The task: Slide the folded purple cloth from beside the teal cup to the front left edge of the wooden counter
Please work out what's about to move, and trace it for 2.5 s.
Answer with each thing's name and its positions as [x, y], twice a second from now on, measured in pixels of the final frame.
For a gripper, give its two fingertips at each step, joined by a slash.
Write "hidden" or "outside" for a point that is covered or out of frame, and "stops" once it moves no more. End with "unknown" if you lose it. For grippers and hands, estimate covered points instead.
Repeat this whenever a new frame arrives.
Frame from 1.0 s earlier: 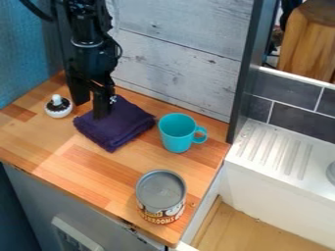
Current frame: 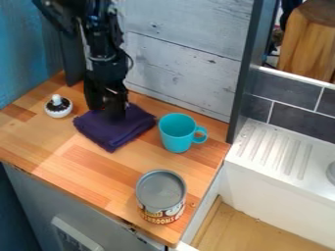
folded purple cloth: [114, 123] [111, 126] [96, 141] [76, 154] [62, 163] [65, 166]
black robot gripper: [96, 109]/[115, 122] [93, 116]/[113, 129] [77, 129]/[97, 144] [56, 141]/[78, 156] [41, 150]/[64, 163] [53, 138]/[74, 149]

